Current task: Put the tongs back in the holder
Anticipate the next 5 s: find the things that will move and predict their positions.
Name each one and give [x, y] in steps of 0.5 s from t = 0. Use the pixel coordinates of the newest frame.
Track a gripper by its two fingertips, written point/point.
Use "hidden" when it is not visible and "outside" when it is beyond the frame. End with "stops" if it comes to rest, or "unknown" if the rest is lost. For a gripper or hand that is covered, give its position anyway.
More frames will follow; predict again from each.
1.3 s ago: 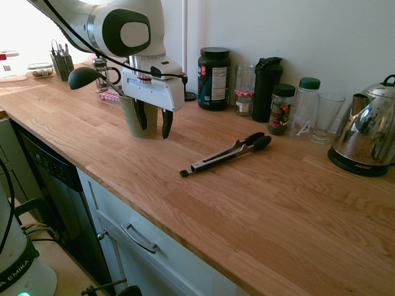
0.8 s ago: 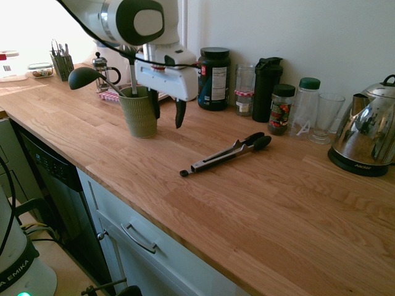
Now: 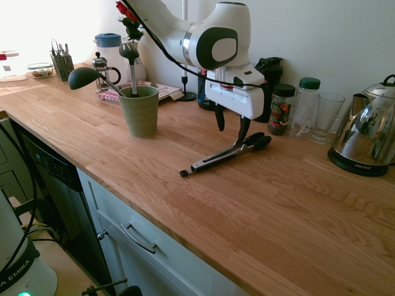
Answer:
black and steel tongs: [230, 152] [229, 152] [228, 152] [225, 149] [222, 143] [219, 105] [204, 53] [178, 55] [153, 58] [152, 71] [151, 78]
gripper: [240, 139]/[223, 128] [242, 147]/[225, 136] [242, 146]/[229, 138] [237, 143]/[231, 139] [233, 138]/[233, 138] [226, 86]/[226, 86] [208, 31]/[208, 31] outside [147, 36]/[147, 36] [150, 56]/[150, 56] [149, 65]/[149, 65]

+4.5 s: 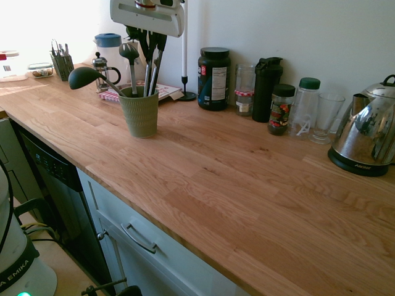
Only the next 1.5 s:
gripper: [149, 57]/[149, 57] [149, 65]/[149, 65] [148, 62]/[145, 62] [171, 38]/[159, 36]

